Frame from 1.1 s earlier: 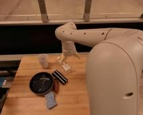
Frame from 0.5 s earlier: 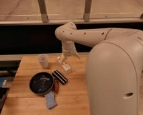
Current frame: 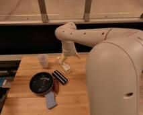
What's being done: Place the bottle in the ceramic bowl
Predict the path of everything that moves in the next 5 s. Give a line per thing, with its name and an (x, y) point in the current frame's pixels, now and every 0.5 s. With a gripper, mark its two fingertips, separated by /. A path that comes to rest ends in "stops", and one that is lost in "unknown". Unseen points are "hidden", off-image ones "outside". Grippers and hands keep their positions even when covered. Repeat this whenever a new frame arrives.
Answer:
robot's right gripper: (63, 65)/(78, 60) (63, 65)/(78, 60) (63, 65)/(78, 60) (56, 63)/(69, 56) (54, 62)/(65, 54) (54, 64)/(65, 55) (57, 66)/(66, 57) (60, 64)/(69, 56) (61, 66)/(70, 60) (58, 69)/(66, 63) (61, 68)/(64, 66)

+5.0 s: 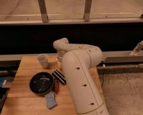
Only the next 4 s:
clear plastic bottle: (64, 65) (64, 63) (62, 61) (57, 65) (49, 70) (48, 72) (47, 76) (45, 80) (43, 83)
robot's right gripper: (61, 68)/(64, 66) (64, 65)/(64, 64) (63, 62)/(64, 61) (57, 66)/(57, 65) (48, 71)/(48, 70) (47, 71)/(48, 70) (45, 78)/(45, 77) (40, 84)/(43, 81) (37, 89)/(46, 80)

